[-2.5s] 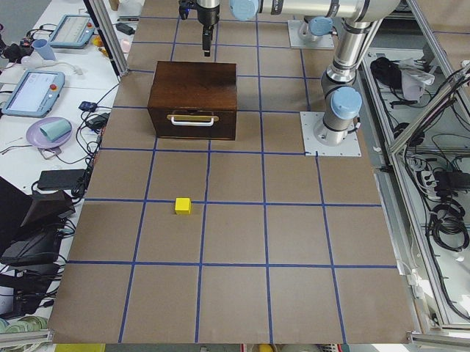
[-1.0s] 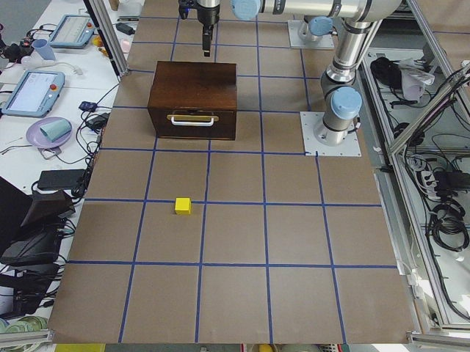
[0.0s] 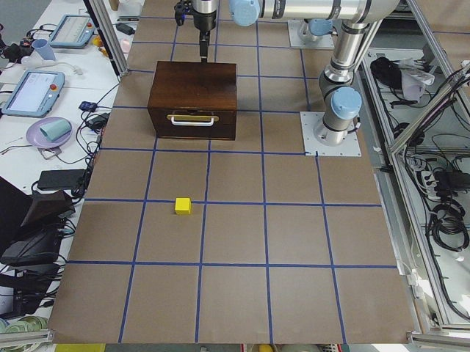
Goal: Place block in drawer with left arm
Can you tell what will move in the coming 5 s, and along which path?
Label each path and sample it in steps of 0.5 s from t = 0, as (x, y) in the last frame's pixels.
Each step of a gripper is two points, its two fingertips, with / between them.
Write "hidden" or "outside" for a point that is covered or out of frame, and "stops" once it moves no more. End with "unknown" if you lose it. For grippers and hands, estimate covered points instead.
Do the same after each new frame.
robot's left gripper: (204, 62)/(206, 47) (199, 83)/(201, 67) (195, 116)/(199, 98) (191, 135)/(195, 115) (188, 141)/(192, 120) (188, 144)/(191, 123) (187, 142)/(189, 121) (189, 141)/(190, 120) (191, 143)/(192, 122) (189, 145)/(190, 125) (188, 146)/(190, 126)

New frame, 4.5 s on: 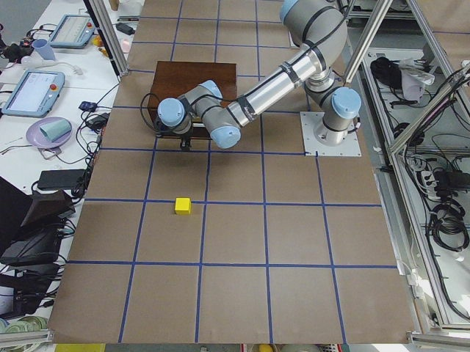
wooden drawer with white handle: (192, 111) (192, 112) (192, 114) (192, 116) (192, 118) (192, 120) (192, 122) (192, 124) stops
robot's left gripper: (189, 145)/(190, 125) (188, 146)/(190, 126) (188, 148)/(189, 127) (188, 152)/(189, 131) (188, 155)/(189, 134) (188, 157)/(189, 137) (188, 159)/(189, 138) (189, 161)/(189, 141) (189, 164)/(190, 143) (190, 165)/(190, 144) (191, 167)/(191, 146)

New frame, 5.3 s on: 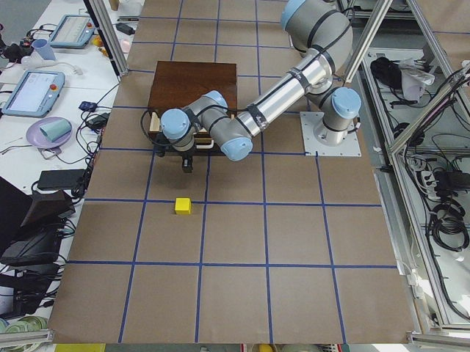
robot's left gripper: (191, 168)/(191, 147) (191, 169)/(192, 148) (191, 169)/(192, 148) (191, 169)/(192, 148) (192, 169)/(193, 148) (191, 169)/(192, 149) (189, 169)/(190, 148) (183, 172)/(185, 151) (177, 189)/(179, 168) (177, 205)/(181, 183) (180, 214)/(184, 193)

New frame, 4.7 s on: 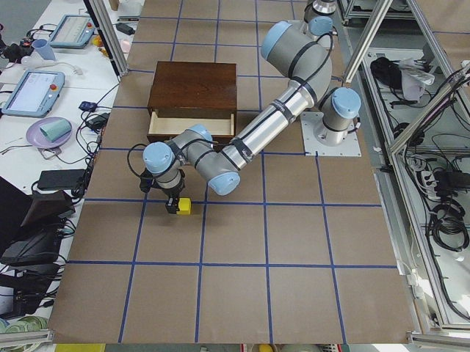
yellow block: (183, 206) (183, 206) (183, 206) (183, 205) (183, 204) (185, 190) (188, 166) (188, 138) (188, 120) (190, 120) (191, 124)
robot's left gripper: (178, 209)/(182, 188) (180, 216)/(185, 195) (183, 217)/(187, 196) (184, 214)/(188, 199) (184, 211)/(186, 199) (185, 198)/(188, 186) (190, 174)/(192, 162) (191, 144)/(192, 133) (190, 124)/(190, 113) (193, 127)/(193, 116) (193, 132)/(194, 121)

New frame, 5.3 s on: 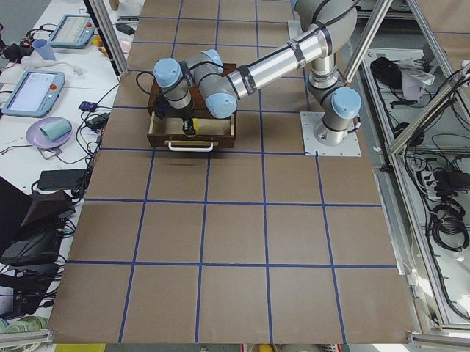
robot's left gripper: (194, 133)/(194, 123) (192, 135)/(192, 117) (193, 128)/(193, 109) (201, 110)/(202, 90) (215, 90)/(215, 71) (220, 83)/(221, 66) (218, 70)/(218, 53) (218, 60)/(218, 44) (213, 59)/(213, 44) stops

